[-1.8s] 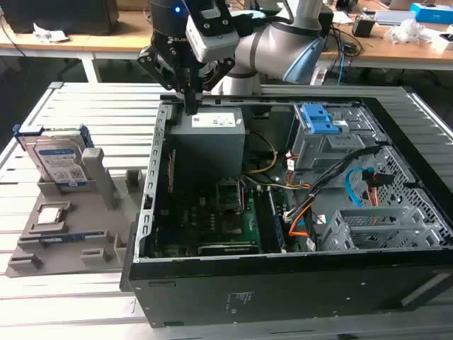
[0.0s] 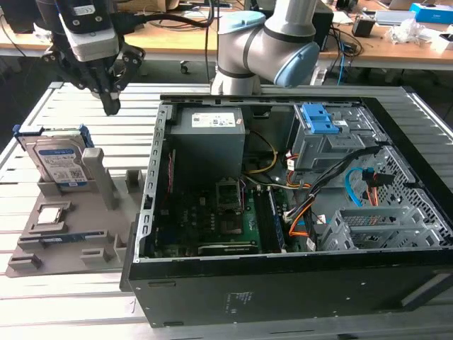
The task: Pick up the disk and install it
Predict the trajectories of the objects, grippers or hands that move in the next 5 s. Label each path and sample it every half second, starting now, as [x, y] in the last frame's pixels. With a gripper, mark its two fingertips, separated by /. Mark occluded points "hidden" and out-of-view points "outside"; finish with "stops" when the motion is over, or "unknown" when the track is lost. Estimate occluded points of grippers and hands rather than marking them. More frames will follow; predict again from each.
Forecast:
gripper: [119, 126]/[119, 126] [106, 127]/[105, 127] [93, 128]/[92, 128] [73, 129]/[72, 129] [51, 131]/[50, 131] [40, 132]/[39, 132] [33, 132]/[33, 132] stops

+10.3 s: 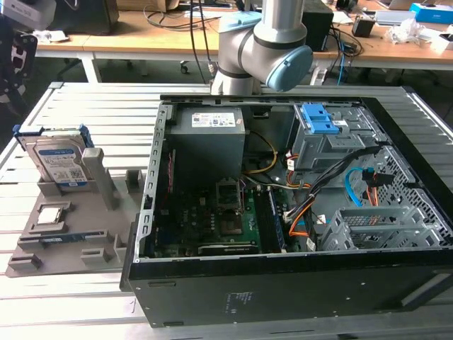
gripper: [27, 133]/[27, 133] [27, 134]/[26, 134] [26, 134]/[26, 134] [26, 134]/[25, 135] [25, 135]/[25, 135] [25, 135]/[25, 135] [25, 135]/[25, 135] [26, 133]/[24, 136] [29, 127]/[21, 142] [30, 122]/[17, 145] [31, 122]/[18, 144]

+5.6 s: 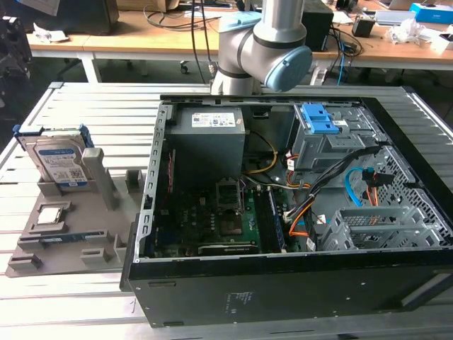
gripper: [33, 118]/[20, 140] [32, 118]/[19, 140] [33, 120]/[20, 142] [34, 122]/[21, 144] [36, 125]/[23, 147] [37, 128]/[25, 150] [38, 129]/[26, 151] [40, 132]/[29, 154] [42, 132]/[32, 153] [41, 134]/[31, 155] [43, 140]/[34, 160]

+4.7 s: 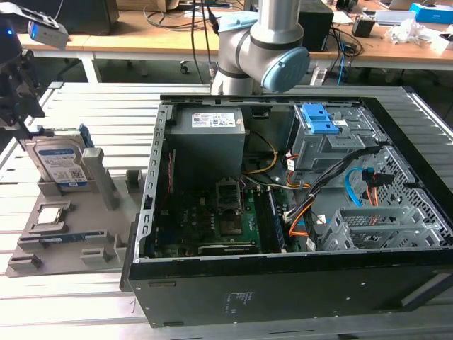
gripper: [42, 137]/[33, 158] [45, 142]/[36, 163] [48, 147]/[40, 168] [52, 152]/[44, 173] [57, 155]/[49, 176] [59, 155]/[53, 175] [60, 155]/[53, 175] [59, 161]/[55, 172] stops

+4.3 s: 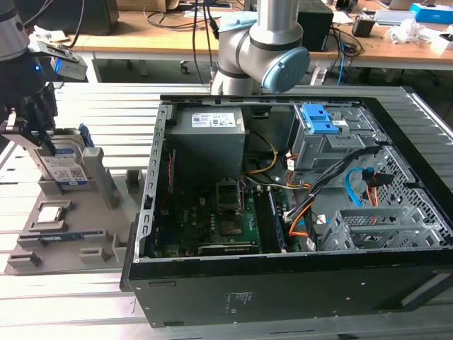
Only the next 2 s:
hard disk in blue caddy: [58, 157] [56, 154] [55, 151] [53, 148] [52, 144]
gripper: [59, 161]/[55, 172] [58, 161]/[55, 172] [58, 160]/[54, 171] [56, 156]/[52, 167] [51, 148]/[47, 159]

